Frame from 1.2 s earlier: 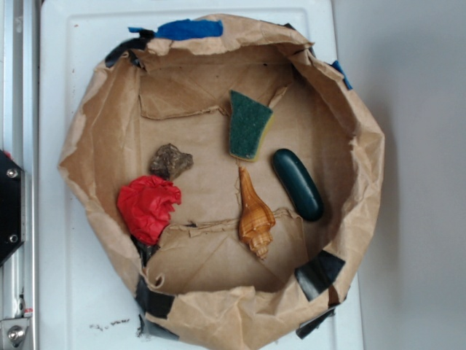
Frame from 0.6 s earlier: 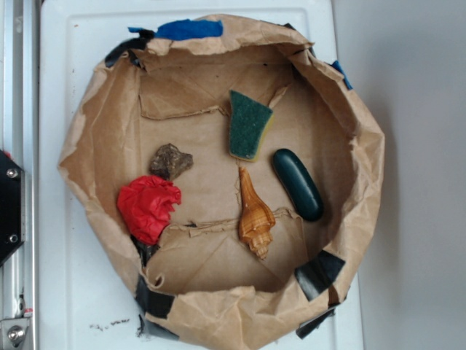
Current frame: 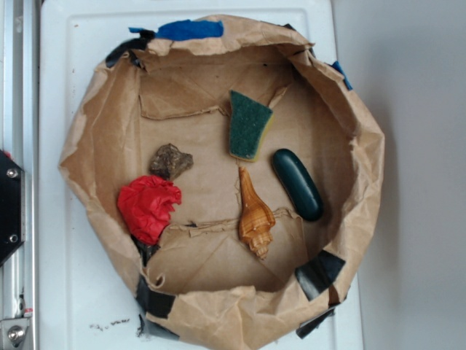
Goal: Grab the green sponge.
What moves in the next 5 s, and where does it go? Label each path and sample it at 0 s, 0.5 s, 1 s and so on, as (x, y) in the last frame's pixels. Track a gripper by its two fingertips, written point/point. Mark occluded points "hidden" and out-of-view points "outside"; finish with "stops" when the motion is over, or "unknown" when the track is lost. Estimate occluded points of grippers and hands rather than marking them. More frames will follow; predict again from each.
black robot gripper: outside outside outside outside (221, 165)/(276, 223) (202, 158)/(249, 219) (175, 144)/(217, 206) (179, 125)/(222, 181) (185, 117)/(227, 162) (196, 120)/(239, 161) (208, 122)/(251, 160)

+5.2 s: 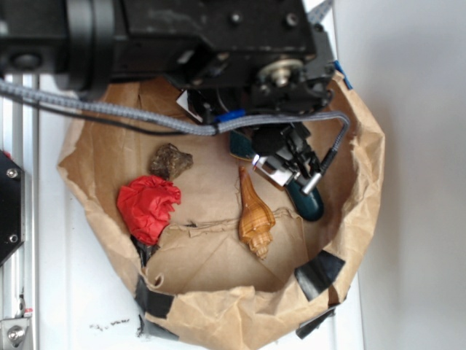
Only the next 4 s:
dark green toy cucumber: (298, 184) (298, 184) (298, 184) (298, 184) (298, 184) (300, 182) (302, 179) stops
black robot gripper: (213, 122)/(256, 160) (217, 118)/(261, 149) (216, 120)/(260, 150) (214, 121)/(260, 150) (213, 123)/(259, 151) (217, 129)/(256, 153) (222, 134)/(252, 155) (225, 137)/(250, 156) (197, 144)/(221, 179)

